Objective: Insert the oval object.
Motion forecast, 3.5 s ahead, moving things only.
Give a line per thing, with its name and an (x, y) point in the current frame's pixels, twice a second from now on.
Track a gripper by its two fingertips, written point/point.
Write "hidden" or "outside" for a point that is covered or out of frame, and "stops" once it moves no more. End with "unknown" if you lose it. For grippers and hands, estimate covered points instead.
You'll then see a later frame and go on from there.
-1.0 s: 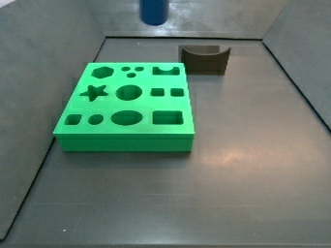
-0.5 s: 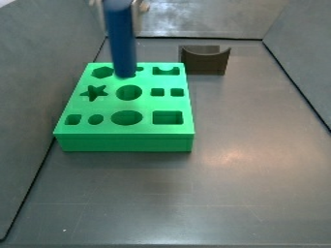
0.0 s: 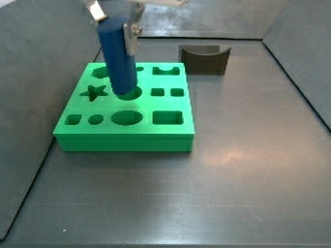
blue oval peg: (118, 55) (118, 72) (119, 82) (121, 87) (123, 92) (122, 94) (126, 92) (125, 95)
gripper: (130, 51)/(109, 47) (128, 68)/(113, 61) (124, 89)/(116, 78) (120, 91)/(118, 79) (118, 93)/(123, 81) (119, 97)/(125, 83) (124, 95)/(130, 81) (120, 96)/(125, 82)

